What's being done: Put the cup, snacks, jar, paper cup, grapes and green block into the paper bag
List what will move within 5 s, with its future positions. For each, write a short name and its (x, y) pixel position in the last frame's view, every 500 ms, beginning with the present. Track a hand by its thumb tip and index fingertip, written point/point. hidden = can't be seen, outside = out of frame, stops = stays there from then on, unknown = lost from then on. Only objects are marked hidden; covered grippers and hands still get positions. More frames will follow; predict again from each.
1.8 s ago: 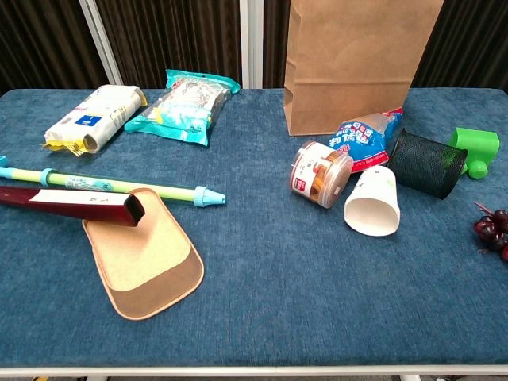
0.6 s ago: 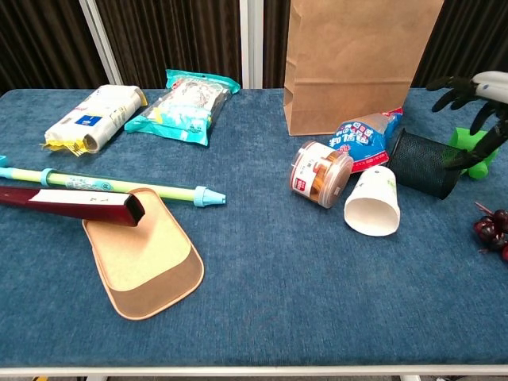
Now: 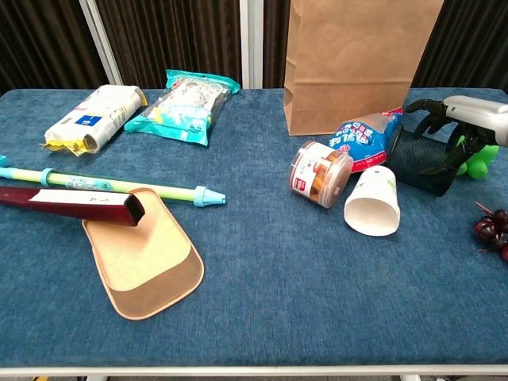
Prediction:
black mesh cup: (421, 161) (413, 144) hidden hidden hidden hidden hidden hidden hidden hidden hidden
blue and red snack bag: (364, 141) (357, 133) (366, 144) (366, 144) (366, 144) (366, 144) (366, 144) (366, 144) (366, 144) (366, 144) (359, 95)
clear plastic jar: (321, 174) (319, 175) (321, 174) (321, 174) (321, 174) (321, 174) (321, 174) (321, 174) (321, 174) (321, 174) (316, 182)
silver and black robot hand: (419, 173)/(404, 111) (414, 159)/(395, 113) outside outside outside outside outside outside (445, 126)/(390, 60) (385, 160)/(337, 103) (389, 103)/(341, 60)

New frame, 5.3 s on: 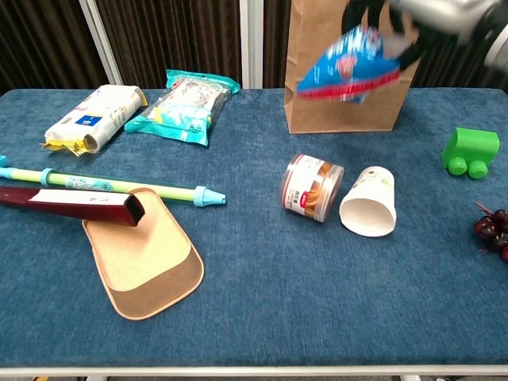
clear plastic jar: (312, 187) (314, 183) (314, 183) (314, 183) (314, 183) (314, 183) (314, 183) (311, 173) (297, 133) hidden hidden
silver and black robot hand: (391, 69)/(344, 33) outside outside outside outside outside (352, 171)/(283, 111) (332, 186)/(276, 142) (315, 148)/(273, 109) outside outside

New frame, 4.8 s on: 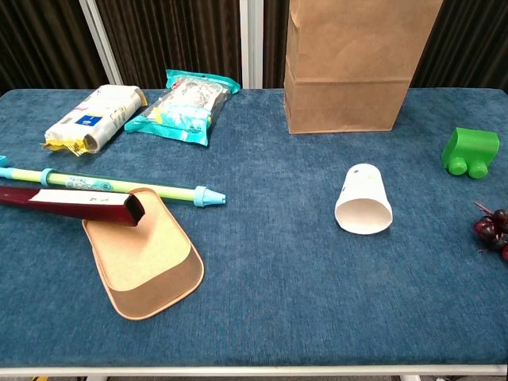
white paper cup: (364, 200) (364, 200) (364, 200) (364, 200) (364, 200) (364, 200) (362, 200) (358, 159) (359, 2) hidden hidden
silver and black robot hand: outside outside outside outside outside (431, 206)/(349, 143) (404, 216)/(344, 177) (381, 176)/(336, 146) outside outside outside

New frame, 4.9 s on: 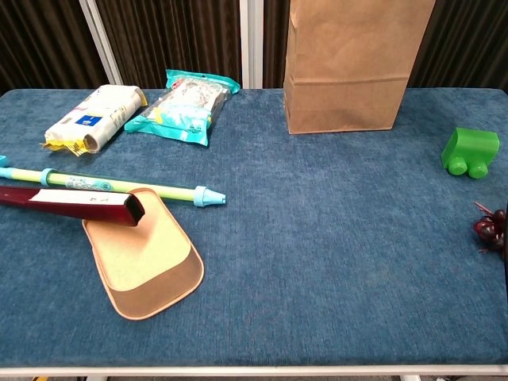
dark red grapes: (497, 233) (497, 233) (497, 233) (497, 233) (497, 233) (494, 234) (490, 234) (484, 229) (475, 182) (468, 40) hidden
silver and black robot hand: outside outside outside outside (506, 224)/(488, 169) (506, 253)/(482, 207) (503, 253)/(471, 214) (478, 237)/(460, 210) (465, 183)/(444, 153) (464, 38)/(441, 4) outside

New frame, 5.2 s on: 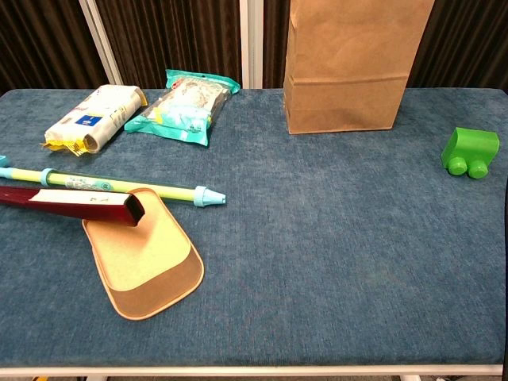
green toy block: (470, 152) (470, 152) (470, 152) (470, 152) (470, 152) (470, 152) (469, 153) (450, 108) (432, 40) hidden hidden
silver and black robot hand: outside outside outside outside outside (500, 174)/(470, 117) (481, 169)/(458, 128) (451, 122)/(438, 84) (437, 56)/(425, 5) outside outside

